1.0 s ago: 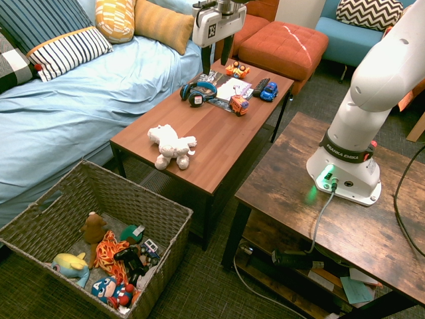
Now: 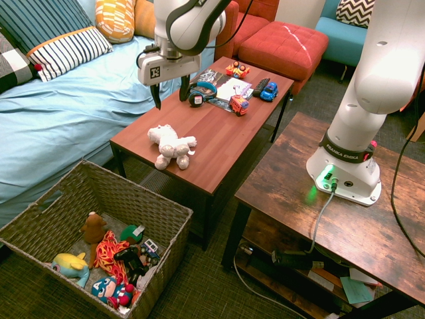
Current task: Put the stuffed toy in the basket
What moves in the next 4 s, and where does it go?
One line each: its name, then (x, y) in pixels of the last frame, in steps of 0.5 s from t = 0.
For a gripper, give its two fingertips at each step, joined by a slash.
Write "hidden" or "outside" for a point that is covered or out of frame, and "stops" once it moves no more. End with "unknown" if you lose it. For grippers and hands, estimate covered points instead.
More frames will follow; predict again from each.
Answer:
white stuffed animal: (171, 146) (171, 146) (171, 146) (171, 147) (160, 154) (148, 161) (138, 170) (129, 183) (120, 195)
robot gripper: (159, 110)/(183, 102) (154, 137)/(176, 129) (156, 144)/(178, 137) (157, 149)/(178, 141) (147, 156)/(162, 148) (136, 164)/(145, 154) (125, 174)/(132, 162) (115, 186)/(123, 174) (105, 198)/(114, 186)

